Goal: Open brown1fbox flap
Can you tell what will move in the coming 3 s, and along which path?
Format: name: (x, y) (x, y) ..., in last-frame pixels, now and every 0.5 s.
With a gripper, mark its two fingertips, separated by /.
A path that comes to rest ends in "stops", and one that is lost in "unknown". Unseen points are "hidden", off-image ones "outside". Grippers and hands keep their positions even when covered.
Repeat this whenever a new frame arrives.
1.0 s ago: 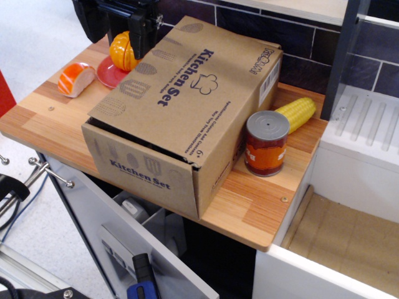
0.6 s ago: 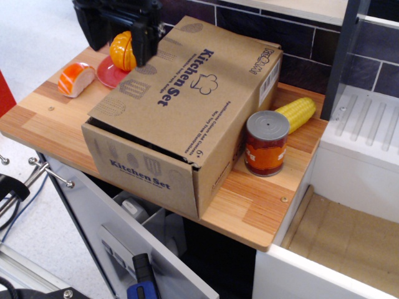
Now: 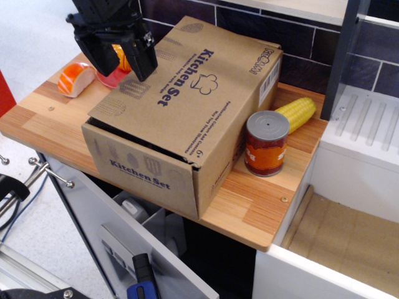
brown cardboard box flap: (189, 86) (189, 86) (189, 86) (191, 78) (195, 64) (220, 60) (254, 71)
black robot gripper: (107, 75)/(142, 80) (105, 83)/(140, 82) (116, 88)/(160, 87) (125, 70)/(170, 66) (150, 42)/(193, 39) (200, 31)/(250, 33) (243, 52)/(314, 69)

